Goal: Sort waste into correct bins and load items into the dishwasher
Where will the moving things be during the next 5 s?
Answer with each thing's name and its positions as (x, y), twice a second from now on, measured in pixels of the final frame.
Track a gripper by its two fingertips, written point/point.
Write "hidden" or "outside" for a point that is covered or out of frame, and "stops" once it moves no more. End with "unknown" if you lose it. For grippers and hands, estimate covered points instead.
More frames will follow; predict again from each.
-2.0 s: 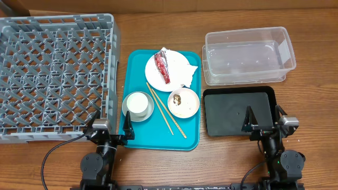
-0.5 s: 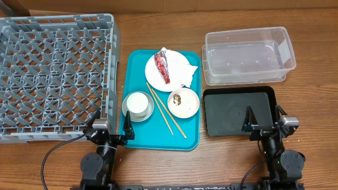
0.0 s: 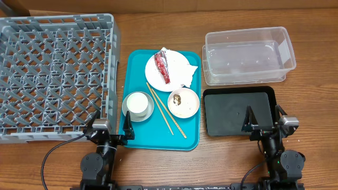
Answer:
red foil wrapper: (162, 66) (162, 66) (162, 66) (162, 66) (162, 66) (162, 66) (162, 66) (162, 66) (162, 66) (162, 66) (170, 54)
robot's left gripper: (101, 112)/(128, 112) (101, 112)/(128, 112) (101, 112)/(128, 112) (100, 115)/(127, 114) (96, 112)/(125, 110) (98, 106)/(127, 104) (90, 111)/(118, 105) (65, 122)/(90, 106) stops
robot's right gripper: (249, 106)/(276, 106) (249, 106)/(276, 106) (249, 106)/(276, 106) (245, 109)/(270, 108) (245, 100)/(271, 101) (241, 81)/(267, 85) (226, 76)/(252, 77) (175, 50)/(201, 42) (154, 69)/(175, 61) (166, 75)/(168, 75) (178, 57)/(178, 57)

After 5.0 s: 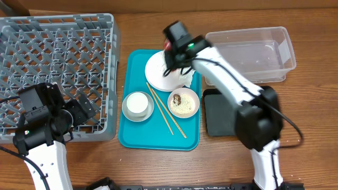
red foil wrapper: (170, 54) (238, 36) (239, 61) (243, 62) stops
crumpled white napkin: (185, 74) (185, 74) (185, 74) (185, 74) (184, 75) (183, 75) (183, 75) (203, 64) (223, 54) (225, 57) (227, 60)
robot's right gripper: (178, 57)/(178, 57) (238, 44)/(240, 45) (206, 37)/(223, 41) (171, 65)/(190, 60) (174, 73)/(187, 69) (180, 77)/(185, 76) (184, 79)/(184, 79) (194, 55)/(195, 55) (218, 41)/(239, 47) (164, 43)/(186, 42) (163, 63)/(179, 61)

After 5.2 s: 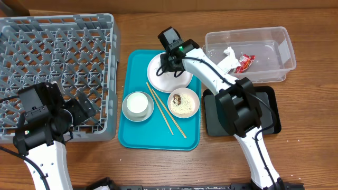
crumpled white napkin: hidden (184, 64) (225, 47) (238, 48) (240, 55) (242, 61) (243, 63) (243, 63) (243, 63) (243, 63) hidden
pale pink bowl: (183, 103) (183, 103) (183, 103) (183, 103) (183, 103) (183, 103) (183, 103) (183, 103) (185, 102) (190, 100) (206, 91)
white rice: (183, 105) (183, 105) (183, 105) (183, 105) (183, 105) (183, 105) (183, 105) (183, 105) (185, 104) (190, 101) (211, 94)
robot's left gripper: (65, 119)/(90, 104) (65, 119)/(90, 104) (65, 119)/(90, 104) (73, 110)/(99, 101) (76, 109)/(103, 101) stops
robot's right gripper: (167, 66)/(175, 65) (182, 66)/(182, 66) (240, 35)/(240, 35) (235, 46)/(248, 50) (252, 57)/(266, 62) (257, 75)/(274, 80) (188, 94)/(202, 90) (163, 108)/(171, 104) (168, 110)/(170, 110) (175, 105)/(175, 105) (194, 86)/(194, 86)

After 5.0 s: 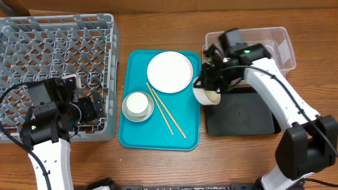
pale pink bowl: (206, 91) (218, 102) (227, 100) (232, 100) (236, 103) (233, 96) (214, 96) (202, 98) (192, 101) (184, 102) (185, 102)
white rice: (211, 94) (224, 108) (233, 118) (233, 116) (233, 113) stops
robot's left gripper: (76, 109)/(103, 101) (76, 109)/(103, 101) (76, 109)/(103, 101) (76, 109)/(103, 101) (76, 109)/(103, 101) (76, 109)/(103, 101) (76, 109)/(103, 101) (76, 109)/(103, 101) (76, 109)/(103, 101) (76, 109)/(103, 101) (66, 111)/(96, 105)
robot's right gripper: (194, 86)/(194, 86) (213, 95)/(213, 95) (229, 90)/(229, 90) (237, 87)/(237, 87) (236, 92)/(236, 92) (230, 87)/(230, 87) (201, 101)/(201, 100) (170, 103)/(170, 103) (170, 110)/(172, 108) (165, 104)/(172, 100) (154, 99)/(165, 93)

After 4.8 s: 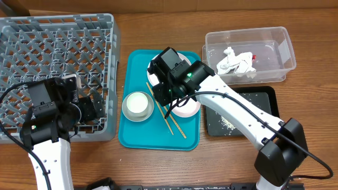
white cup: (137, 104) (137, 104) (137, 104) (137, 104) (139, 106) (146, 96) (194, 52) (188, 54) (182, 58) (177, 61) (172, 65)
robot's left gripper: (75, 109)/(103, 102) (61, 112)/(92, 106) (80, 105)/(107, 101) (87, 106)/(113, 102) (87, 106)/(113, 102) (87, 105)/(113, 101) (111, 84)/(134, 87) (155, 64)/(169, 79) (166, 57)/(174, 80) (168, 58)/(174, 78) (169, 59)/(174, 77)
robot's right gripper: (156, 98)/(163, 94) (151, 95)/(166, 88) (145, 91)/(160, 83) (141, 104)/(148, 101) (148, 103)/(150, 103) (158, 91)/(158, 91) (206, 56)/(206, 56) (199, 58)/(199, 58) (187, 66)/(187, 66) (181, 70)/(181, 70) (181, 69)/(182, 69)

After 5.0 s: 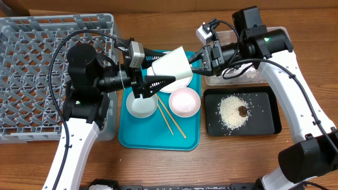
white cup: (172, 65) (163, 67) (112, 68) (63, 82) (65, 104) stops
grey bowl: (142, 103) (142, 103) (142, 103) (142, 103) (142, 103) (142, 103) (142, 103) (142, 103) (142, 103) (140, 99) (127, 76)
robot's left gripper: (169, 59)/(174, 77) (160, 61)/(169, 73) (100, 76)/(113, 74) (54, 95)/(70, 86) (58, 106)/(73, 97) (55, 112)/(79, 98) (65, 80)/(89, 68) (131, 75)/(155, 77) (154, 103)/(165, 106) (154, 105)/(155, 105) (136, 71)/(136, 71)
robot's right gripper: (181, 69)/(182, 69) (183, 69)/(186, 71) (236, 70)/(243, 73) (268, 81)/(276, 85) (270, 82)/(277, 86) (270, 83)/(278, 86) (268, 82)/(280, 88) stops

